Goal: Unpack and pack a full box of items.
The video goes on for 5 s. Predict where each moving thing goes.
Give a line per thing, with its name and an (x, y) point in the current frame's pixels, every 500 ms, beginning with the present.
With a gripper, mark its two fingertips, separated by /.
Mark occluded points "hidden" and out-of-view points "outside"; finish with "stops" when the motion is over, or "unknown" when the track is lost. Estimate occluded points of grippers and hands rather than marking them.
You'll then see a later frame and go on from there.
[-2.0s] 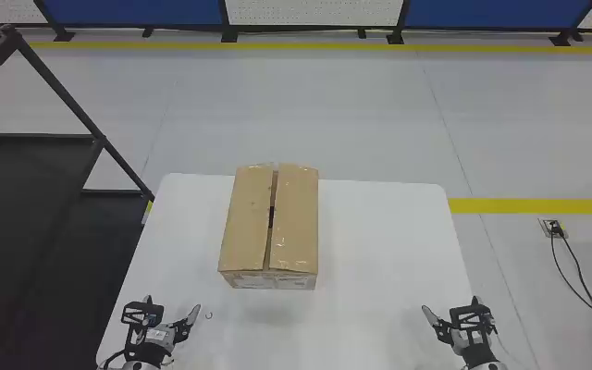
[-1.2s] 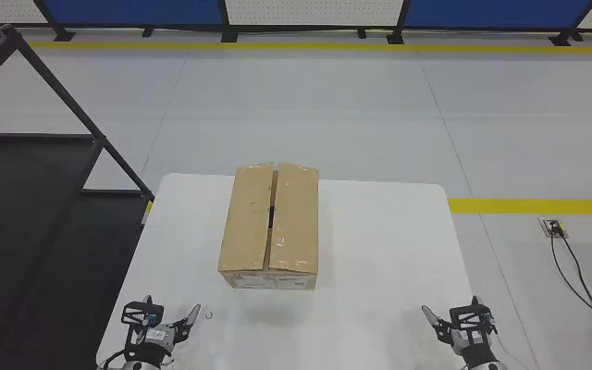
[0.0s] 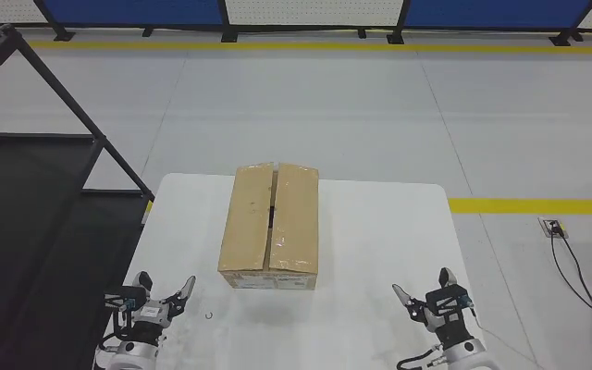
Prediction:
brown cardboard box: (270, 228) (270, 228) (271, 228) (274, 228) (278, 228) (281, 228) (282, 228) (282, 229) (282, 229) (283, 229) (282, 237)
robot's left gripper: (139, 275)/(196, 279) (145, 258)/(199, 252) (161, 252)/(213, 251) (180, 253)/(231, 257) (176, 257)/(229, 260) (199, 261)/(250, 273) (190, 260)/(240, 268) (208, 264)/(257, 278) (198, 265)/(248, 277) (183, 261)/(233, 268) (176, 259)/(227, 264)
robot's right gripper: (390, 289)/(446, 270) (379, 275)/(433, 257) (381, 271)/(434, 256) (374, 280)/(426, 257) (373, 280)/(425, 257) (340, 303)/(384, 257) (330, 298)/(372, 252) (310, 281)/(341, 238) (304, 265)/(327, 231) (309, 246)/(311, 243) (310, 253)/(310, 252)

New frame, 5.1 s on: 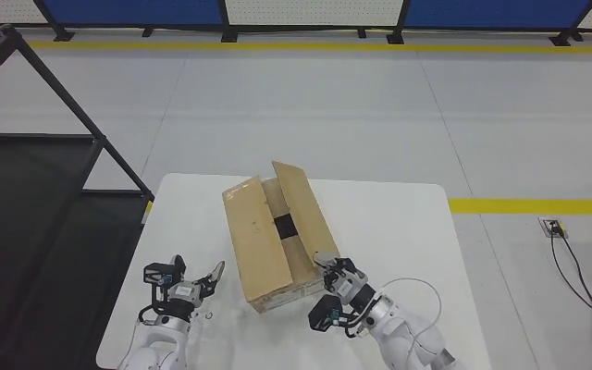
brown cardboard box: (281, 239) (283, 250) (285, 253) (288, 255) (289, 255) (292, 251) (295, 248) (295, 248) (295, 248) (295, 248) (298, 244)
clear packing tape strip: (262, 173) (263, 181) (263, 183) (265, 182) (265, 182) (264, 183) stops
robot's left gripper: (174, 258)/(226, 264) (159, 258)/(211, 260) (162, 260)/(214, 264) (199, 270)/(245, 298) (225, 280)/(265, 318) (247, 280)/(286, 322) (259, 278)/(299, 319) (199, 263)/(247, 286) (184, 259)/(235, 272) (156, 249)/(211, 243) (149, 244)/(205, 236)
robot's right gripper: (313, 254)/(314, 253) (326, 262)/(327, 262) (332, 264)/(333, 263) (328, 301)/(359, 248) (335, 317)/(372, 260) (342, 326)/(383, 270) (349, 322)/(393, 267) (328, 328)/(367, 271) (316, 332)/(353, 276) (293, 328)/(326, 284) (303, 311)/(337, 277)

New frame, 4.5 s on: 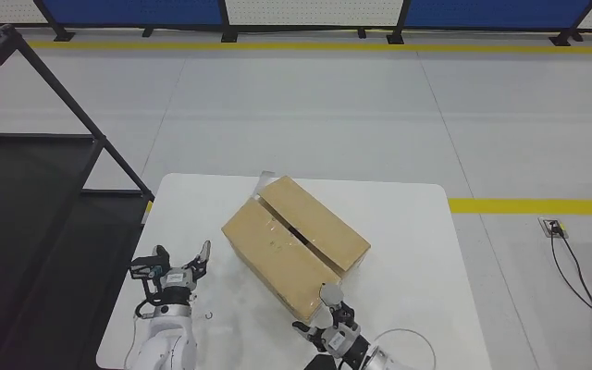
brown cardboard box: (295, 248) (298, 244) (300, 239) (305, 239) (309, 240) stops
clear packing tape strip: (263, 183) (260, 185) (257, 187) (255, 190) (254, 193) (253, 194) (253, 194) (253, 194) (253, 194) (248, 193) (235, 200)
robot's left gripper: (156, 249)/(211, 243) (149, 244)/(205, 236) (163, 239)/(218, 236) (186, 236)/(237, 242) (199, 237)/(249, 250) (187, 236)/(239, 249) (196, 212)/(244, 229) (200, 206)/(246, 224) (212, 194)/(255, 215) (212, 190)/(257, 209) (192, 189)/(243, 197)
robot's right gripper: (293, 328)/(326, 284) (303, 311)/(337, 277) (331, 296)/(371, 266) (336, 308)/(391, 272) (336, 309)/(392, 270) (341, 306)/(400, 268) (359, 316)/(426, 283) (368, 319)/(437, 288) stops

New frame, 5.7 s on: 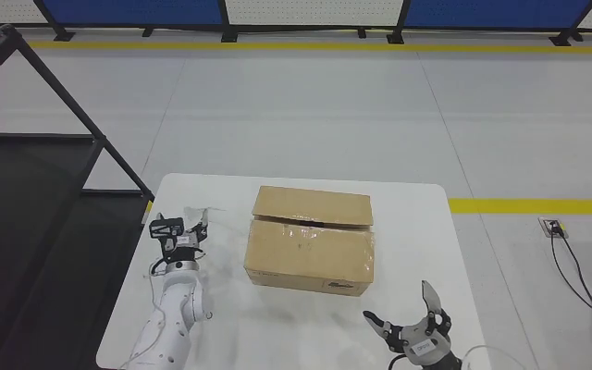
clear packing tape strip: (215, 214) (212, 217) (211, 216) (211, 217) (210, 220) (208, 224) stops
robot's left gripper: (155, 217)/(209, 211) (151, 223)/(205, 217) (146, 227)/(199, 216) (145, 228)/(199, 218) (116, 230)/(171, 216) (108, 245)/(163, 229) (104, 262)/(159, 245) (128, 240)/(184, 238) (134, 237)/(189, 240) (166, 226)/(211, 245) (176, 226)/(216, 248)
robot's right gripper: (361, 317)/(427, 283) (361, 319)/(426, 284) (362, 321)/(428, 287) (362, 323)/(427, 289) (363, 324)/(428, 290) (360, 323)/(425, 287) (356, 319)/(418, 281) (358, 316)/(412, 264) (360, 307)/(407, 251) (380, 265)/(403, 229) (373, 255)/(391, 227)

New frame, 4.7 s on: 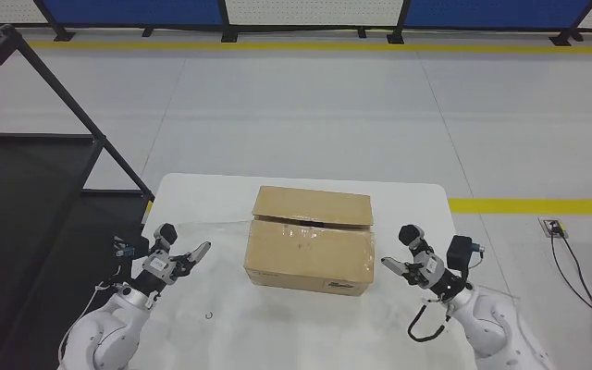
robot's left gripper: (167, 226)/(211, 246) (177, 226)/(216, 249) (183, 224)/(219, 248) (210, 236)/(240, 273) (222, 257)/(251, 297) (222, 257)/(252, 297) (226, 258)/(256, 298) (226, 257)/(256, 296) (224, 256)/(255, 294) (222, 257)/(254, 295) (225, 261)/(257, 299)
robot's right gripper: (382, 264)/(404, 227) (371, 249)/(381, 226) (381, 269)/(367, 240) (382, 326)/(362, 278) (383, 324)/(361, 283) (396, 281)/(371, 258) (363, 226)/(354, 239) (363, 185)/(353, 204) (358, 166)/(356, 184) (347, 158)/(350, 179) (337, 151)/(352, 177)

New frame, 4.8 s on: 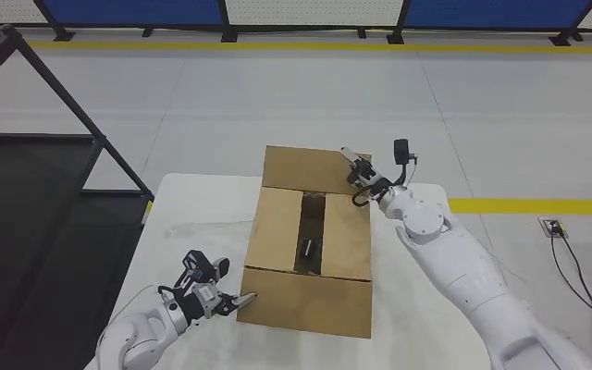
robot's left gripper: (224, 259)/(256, 298) (225, 262)/(257, 299) (225, 264)/(256, 300) (194, 245)/(231, 269) (212, 245)/(251, 268) (219, 247)/(257, 274) (200, 247)/(240, 270) (190, 245)/(231, 270) (203, 243)/(247, 276) (205, 225)/(253, 250) (169, 230)/(218, 246)
robot's right gripper: (342, 149)/(354, 175) (332, 156)/(351, 181) (334, 155)/(353, 181) (320, 162)/(330, 183) (300, 198)/(316, 217) (290, 205)/(306, 224) (289, 194)/(296, 216) (285, 172)/(284, 202) (266, 166)/(268, 198) (256, 170)/(259, 201) (276, 168)/(273, 194)

